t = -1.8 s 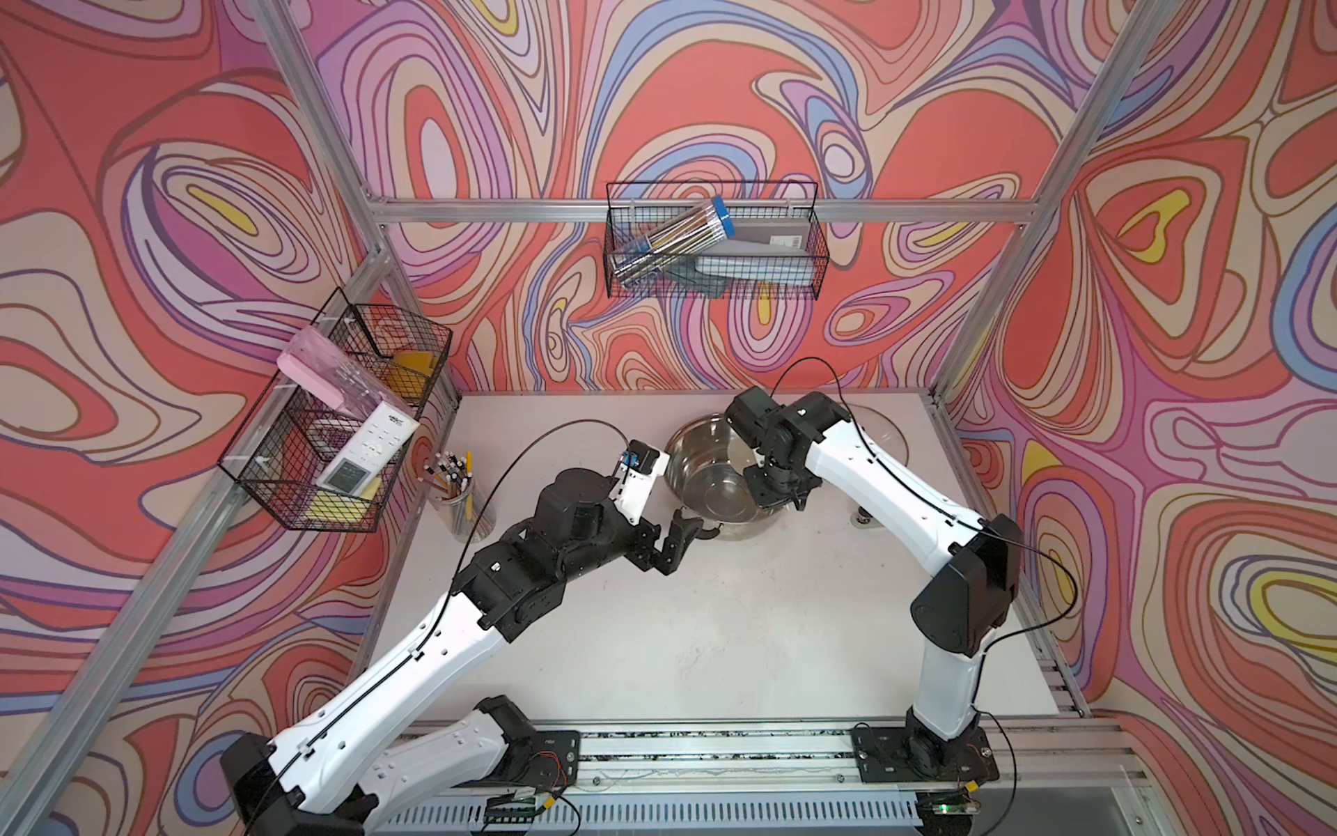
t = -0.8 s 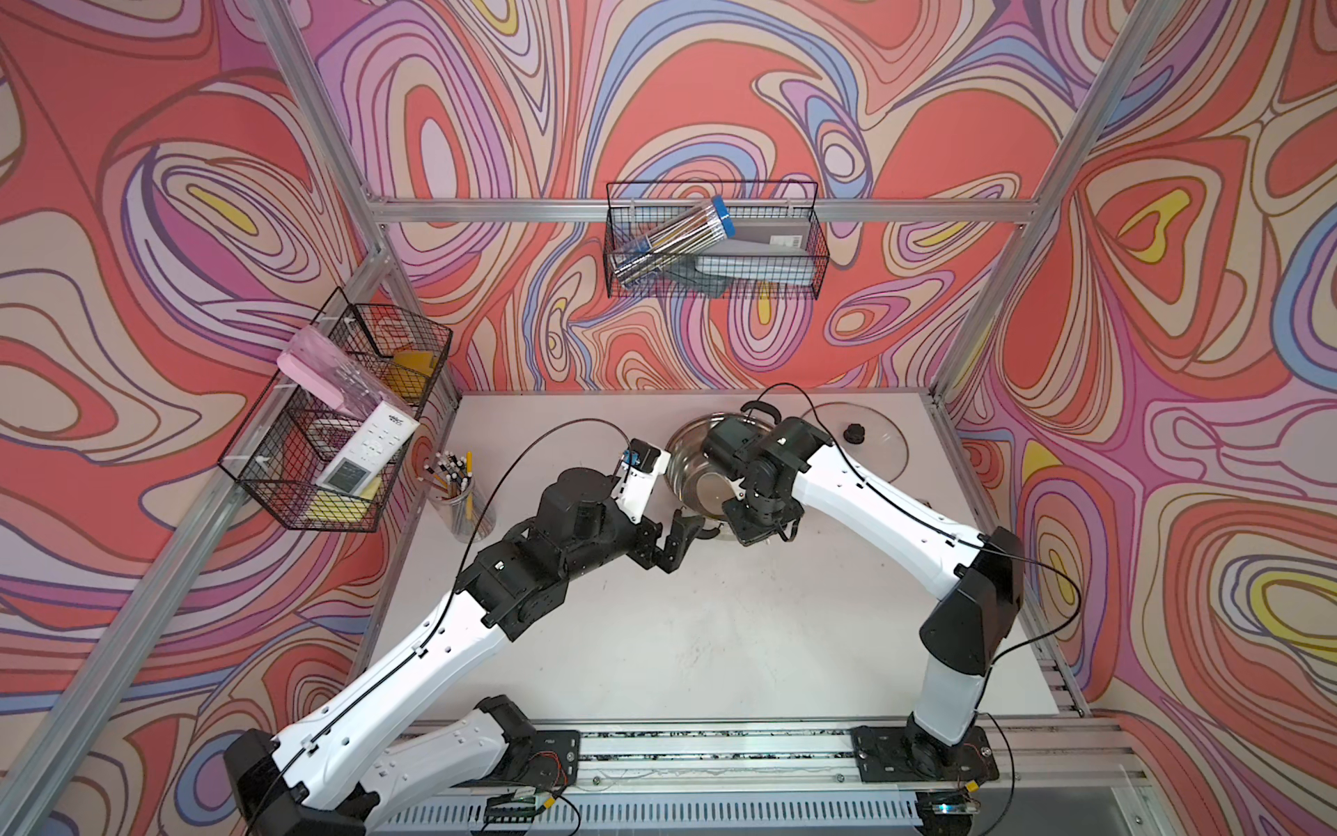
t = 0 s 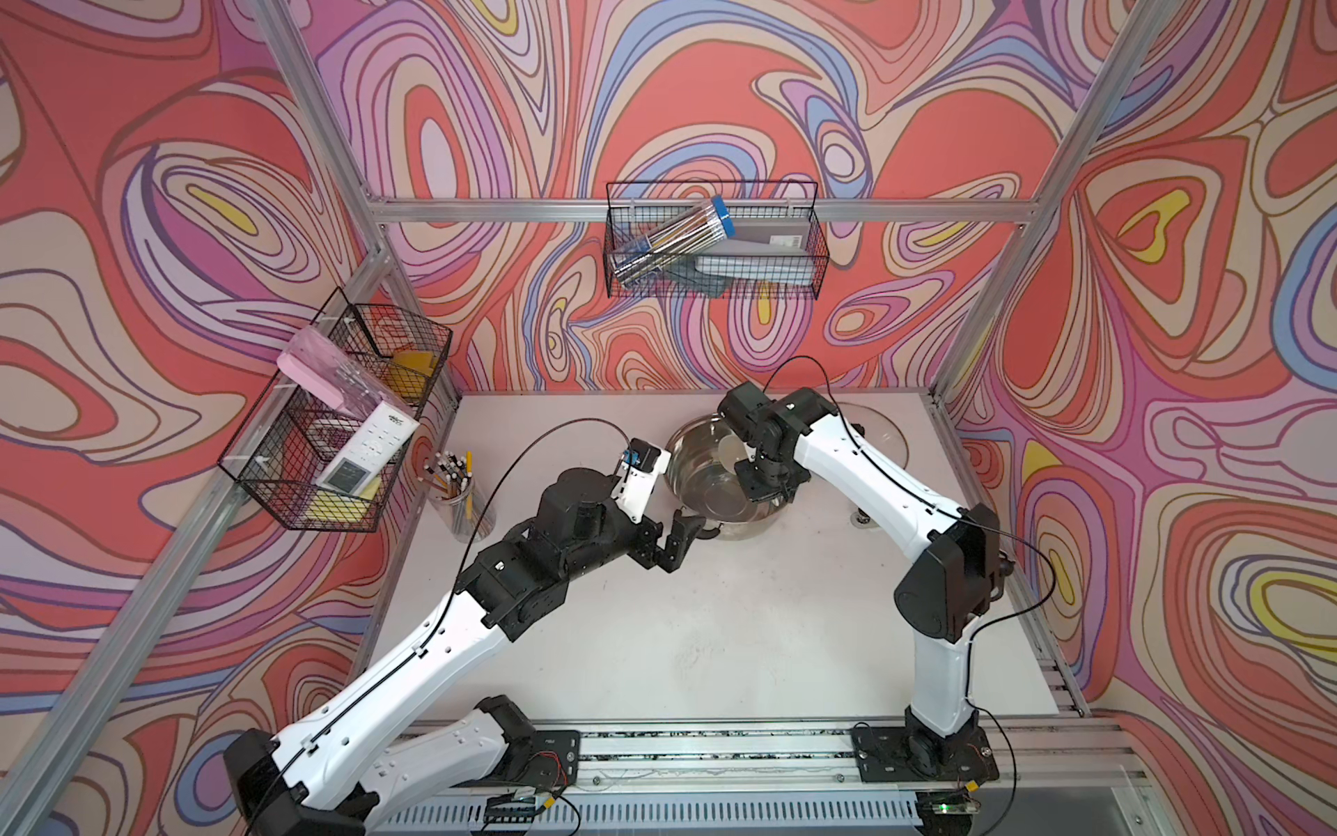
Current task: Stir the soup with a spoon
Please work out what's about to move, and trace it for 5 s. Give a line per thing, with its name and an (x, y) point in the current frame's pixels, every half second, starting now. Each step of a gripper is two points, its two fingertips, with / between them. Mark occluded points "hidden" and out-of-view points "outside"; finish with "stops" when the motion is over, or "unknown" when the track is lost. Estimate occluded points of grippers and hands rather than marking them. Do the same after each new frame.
cream plastic spoon: (746, 466) (710, 485) (750, 504) (758, 470) (714, 474) (746, 504) (754, 483) (748, 464) (715, 486) (754, 504) (751, 472)
right gripper: (748, 481)/(758, 474) (716, 500)/(727, 493) (754, 520)/(765, 514) (760, 487)/(771, 481) (721, 491)/(731, 485) (750, 520)/(760, 514) (756, 500)/(767, 493) (750, 481)/(760, 474) (721, 501)/(732, 495) (758, 520)/(768, 514) (753, 487)/(763, 481)

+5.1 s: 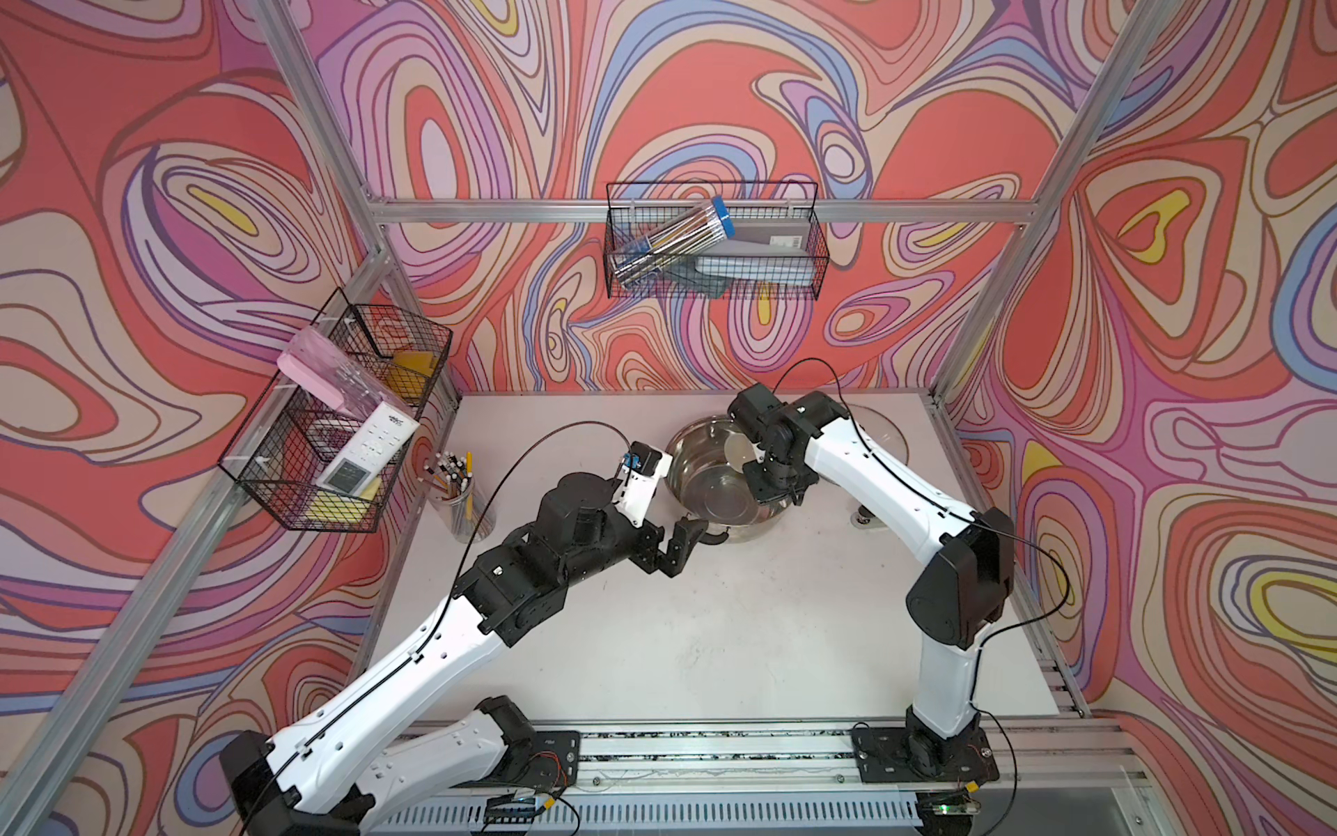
cream plastic spoon: (750, 466) (723, 483) (756, 497) (752, 478) (710, 489) (748, 501) (746, 466) (730, 494) (710, 468) (646, 570) (631, 606)
left gripper: (706, 520)/(683, 518) (707, 521)/(684, 518) (708, 522)/(685, 516) (706, 523)/(685, 516) (704, 525)/(685, 516) (703, 525)/(685, 517) (696, 529)/(683, 518) (687, 532)/(669, 529) (669, 521)/(643, 526) (628, 523)/(600, 536) (621, 533)/(593, 545)
right gripper: (752, 481)/(762, 474) (728, 499)/(738, 493) (760, 514)/(770, 507) (754, 492)/(765, 486) (714, 504)/(725, 497) (751, 518)/(762, 511) (748, 483)/(758, 477) (734, 511)/(744, 504) (735, 503)/(743, 493) (684, 596)/(692, 584) (658, 627)/(666, 614)

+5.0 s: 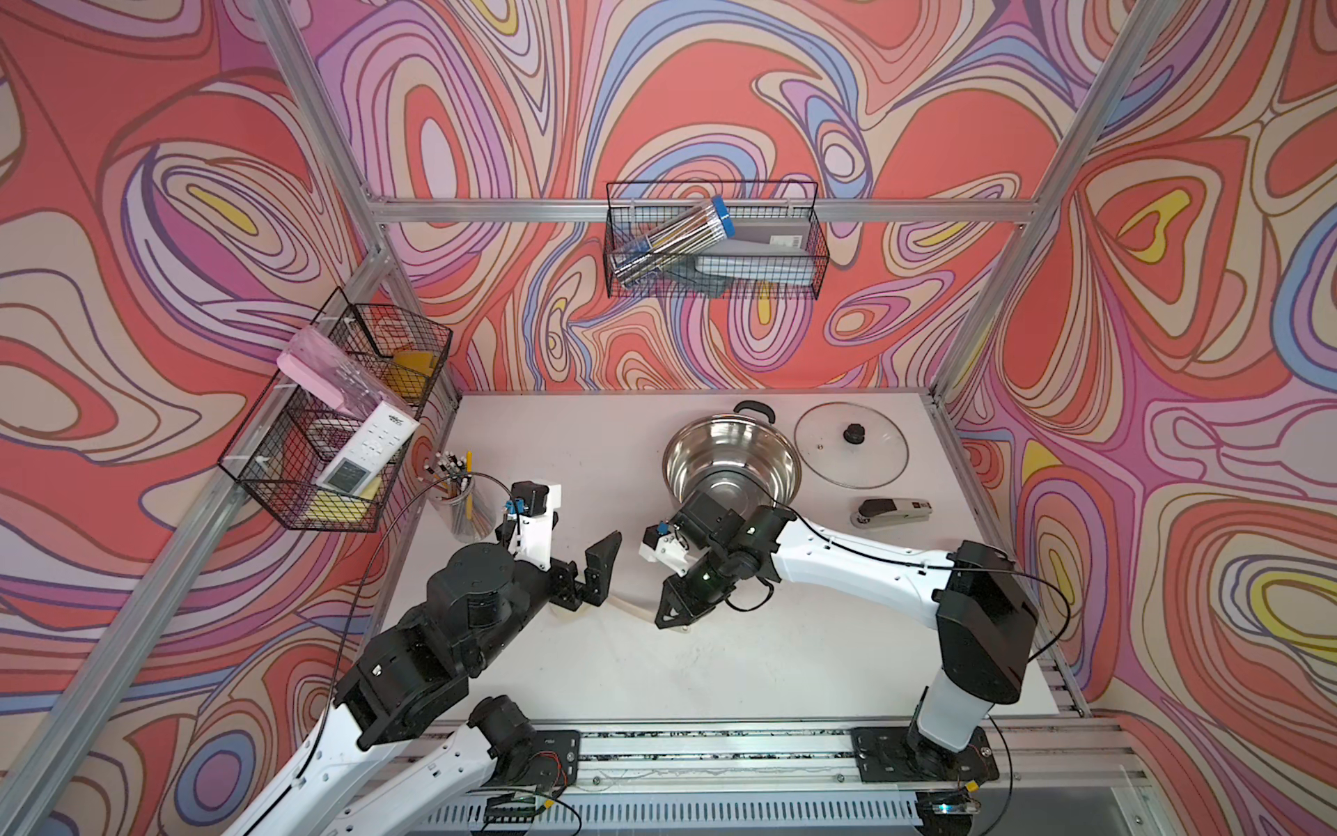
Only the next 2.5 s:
left gripper: (621, 533)/(593, 545) (627, 526)/(604, 539) (611, 514)/(522, 514) (570, 523)/(491, 533) (570, 512)/(498, 516) (570, 510)/(501, 516)
right gripper: (658, 627)/(666, 614) (724, 568)/(719, 536) (779, 489)/(796, 464) (821, 472)/(881, 464) (835, 490)/(911, 497) (844, 482)/(914, 496)

